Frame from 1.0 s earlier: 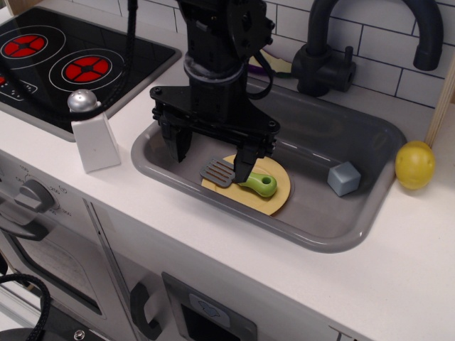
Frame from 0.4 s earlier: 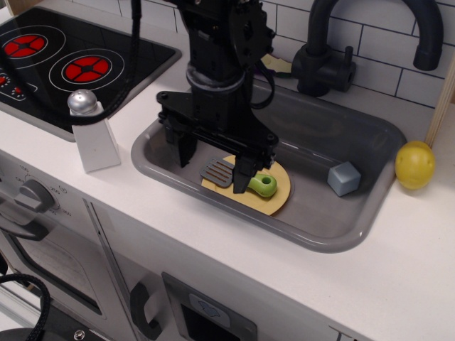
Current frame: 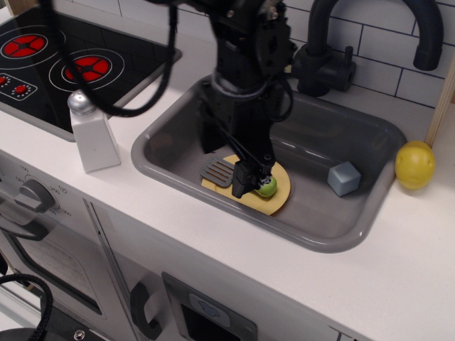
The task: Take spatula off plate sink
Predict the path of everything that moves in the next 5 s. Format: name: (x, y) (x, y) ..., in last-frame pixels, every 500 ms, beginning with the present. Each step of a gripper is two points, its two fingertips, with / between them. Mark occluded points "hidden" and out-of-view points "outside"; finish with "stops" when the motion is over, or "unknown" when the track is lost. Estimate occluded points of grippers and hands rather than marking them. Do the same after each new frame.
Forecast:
green-handled gray spatula: (239, 179) (239, 179) (239, 179) (240, 179) (240, 181) (244, 177) (252, 167) (272, 183) (305, 198) (314, 211) (311, 212)
black robot gripper: (208, 152)/(239, 196) (248, 151)/(242, 195) (255, 153)/(244, 195) (258, 161)/(247, 200) (258, 173)/(251, 201) (256, 171)/(258, 188) (256, 161)/(270, 173) (266, 177)/(290, 186) (292, 190)/(318, 193) (297, 212)/(329, 214) (282, 223)/(336, 227)

